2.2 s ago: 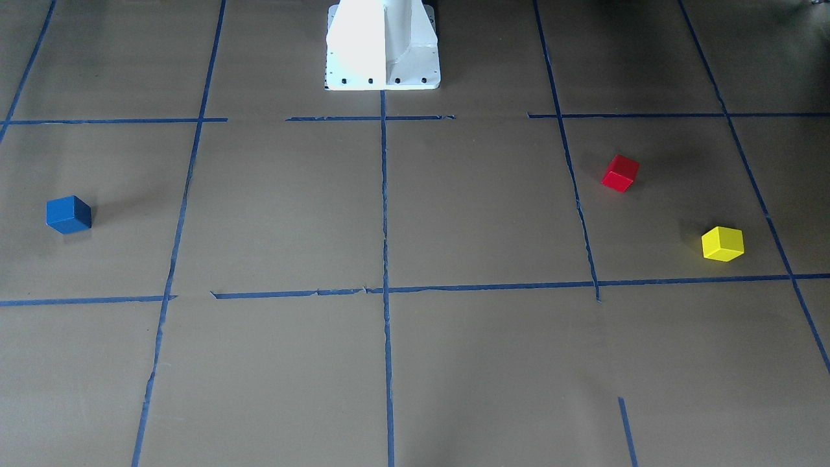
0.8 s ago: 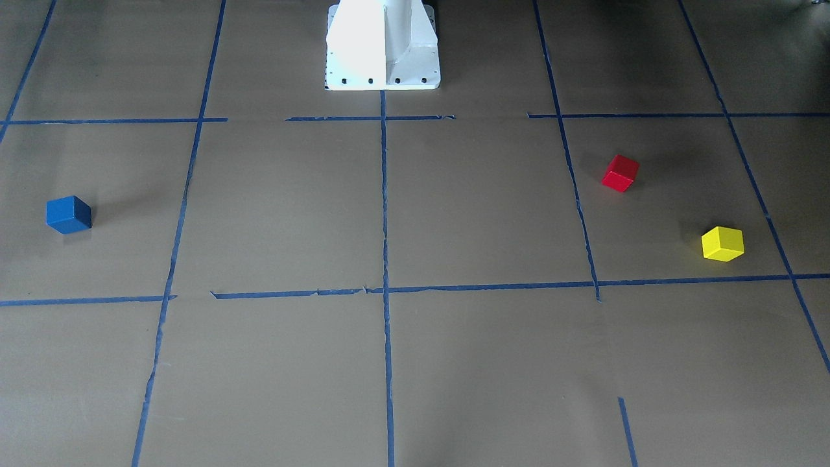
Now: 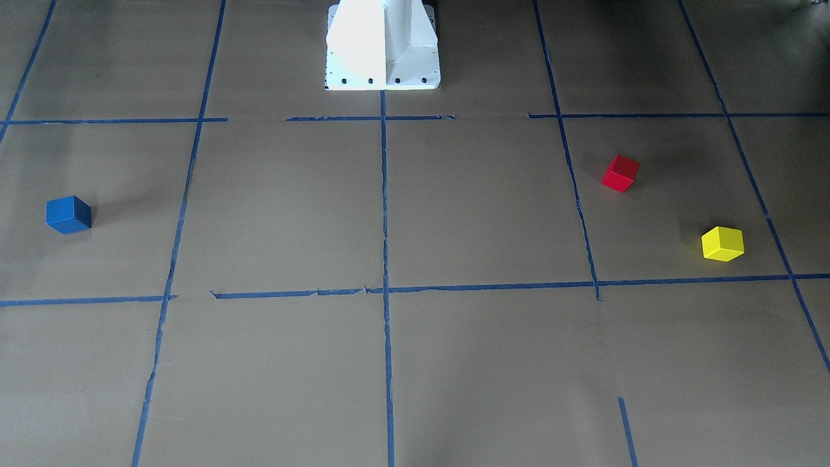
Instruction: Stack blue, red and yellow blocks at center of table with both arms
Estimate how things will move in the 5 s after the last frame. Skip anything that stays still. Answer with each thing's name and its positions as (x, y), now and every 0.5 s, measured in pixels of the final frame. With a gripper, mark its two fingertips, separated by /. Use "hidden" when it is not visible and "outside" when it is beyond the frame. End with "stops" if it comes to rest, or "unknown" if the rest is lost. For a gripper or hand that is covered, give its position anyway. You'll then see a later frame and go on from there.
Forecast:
blue block: (69, 214) (69, 214) (69, 214) (69, 214) (89, 216) (119, 218) (180, 220) (302, 222) (371, 233) (379, 230) (384, 228)
robot's right gripper: outside (17, 189)/outside (62, 197)/(12, 215) (74, 206)/(25, 222) (84, 207)/(40, 220) (113, 214)/(85, 223) (248, 213)/(222, 221) (347, 224)/(321, 227) (382, 232)/(356, 232) (389, 230)/(364, 230) (401, 227)/(365, 230)

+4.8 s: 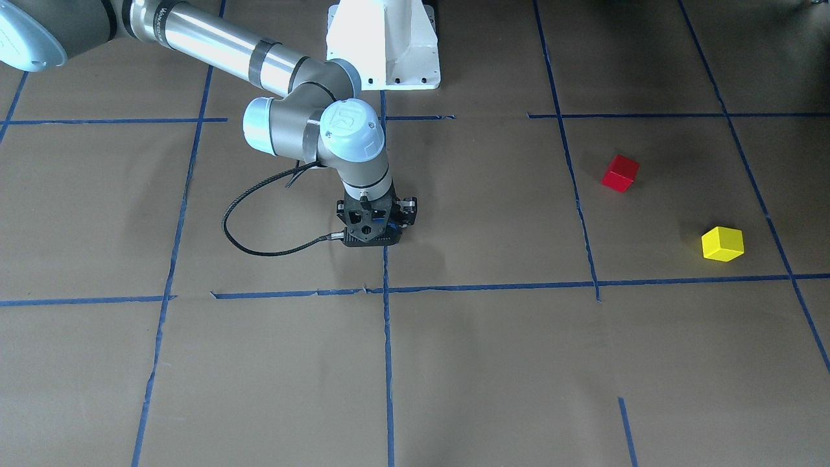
red block: (620, 173) (620, 173) (620, 173) (620, 173) (620, 173) (620, 173) (597, 177) (574, 181) (551, 185) (486, 190) (420, 194)
robot's left gripper: outside outside (818, 147)/(773, 134) (703, 175)/(663, 153) (653, 183)/(614, 164) (643, 182)/(605, 165) (636, 180)/(601, 163) (621, 178)/(599, 167) (564, 190)/(540, 180) (465, 181)/(439, 175) (418, 193)/(390, 190)
robot's right gripper: (394, 229)/(368, 230) (402, 221)/(357, 226) (314, 207)/(261, 212) (206, 189)/(153, 194) (184, 188)/(132, 192) (183, 189)/(130, 192) (183, 189)/(130, 192) (175, 184)/(122, 187) (138, 164)/(87, 165) (103, 167)/(53, 165) (98, 167)/(49, 164)

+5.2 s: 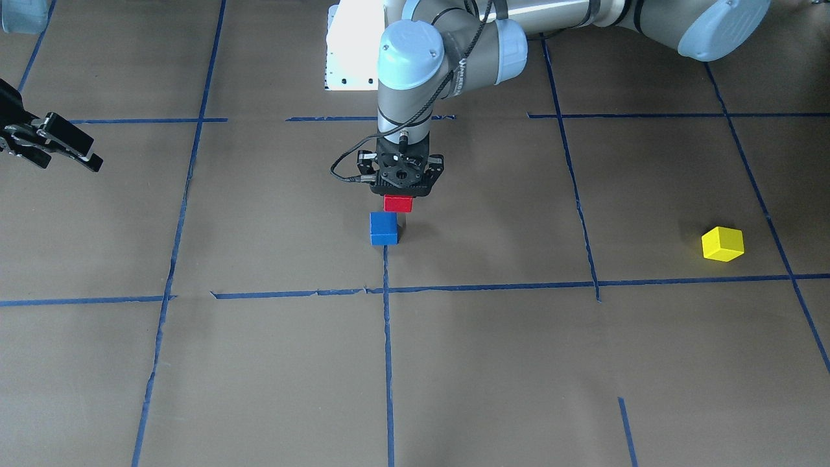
red block: (398, 196) (392, 203) (386, 209) (384, 212) stops
robot's left gripper: (412, 197)/(384, 195) (401, 205)/(374, 206) (397, 211)/(369, 213) (398, 212)/(370, 214) (398, 213)/(370, 214) (397, 218)/(369, 219) (397, 218)/(369, 219) (403, 213)/(359, 214) (431, 194)/(380, 193) (592, 201)/(540, 190) (737, 222)/(685, 211)

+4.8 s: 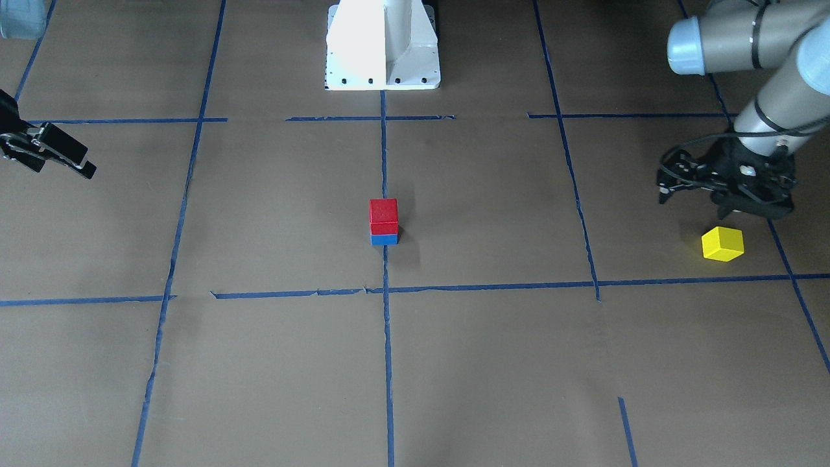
yellow block: (722, 244) (722, 244) (722, 244) (722, 244) (722, 244) (691, 237) (598, 217) (505, 196) (435, 186) (409, 193) (384, 201)
robot's left gripper: (715, 215)/(661, 201) (753, 241)/(702, 231) (751, 242)/(705, 236) (754, 243)/(709, 235) (753, 244)/(709, 238) (739, 246)/(711, 242) (711, 254)/(684, 249) (560, 208)/(530, 206) (432, 185)/(402, 187) (401, 197)/(370, 201) (398, 201)/(368, 204)

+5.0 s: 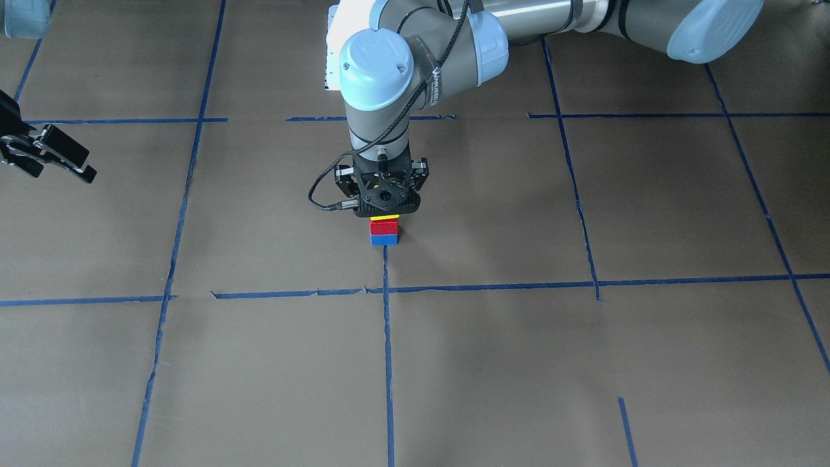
robot's left gripper: (398, 201)/(368, 204) (397, 206)/(367, 208) (397, 206)/(368, 207) (395, 204)/(366, 206) (395, 204)/(365, 206) (399, 206)/(370, 207) (399, 205)/(369, 206) (397, 206)/(367, 207) (405, 203)/(354, 205) (415, 183)/(362, 181) (509, 163)/(456, 154)
robot's right gripper: (91, 178)/(40, 173) (91, 178)/(40, 173) (91, 178)/(40, 173) (91, 178)/(40, 173) (91, 179)/(40, 174) (92, 179)/(41, 174) (92, 179)/(41, 174) (92, 179)/(41, 174) (92, 179)/(41, 174) (91, 179)/(41, 174) (62, 180)/(10, 174)

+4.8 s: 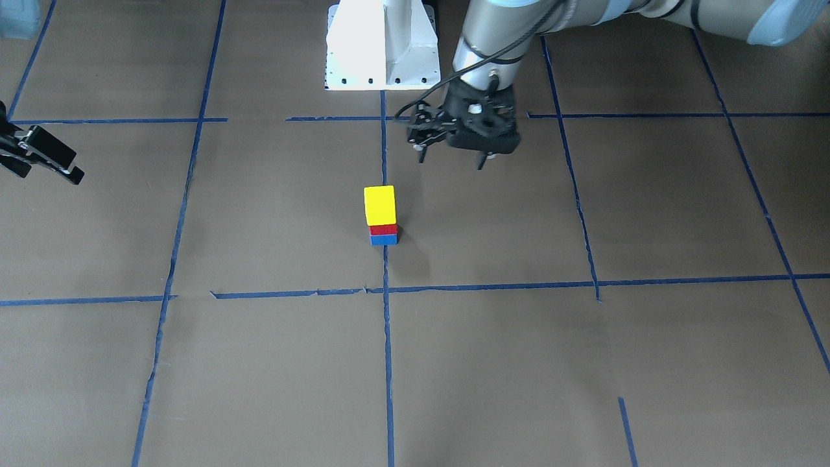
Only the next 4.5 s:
robot's left gripper: (474, 169)/(421, 163) (594, 149)/(543, 135) (765, 153)/(712, 131) outside outside outside outside outside stops
robot's right gripper: (80, 179)/(29, 174) (12, 176)/outside outside outside outside outside outside outside stops

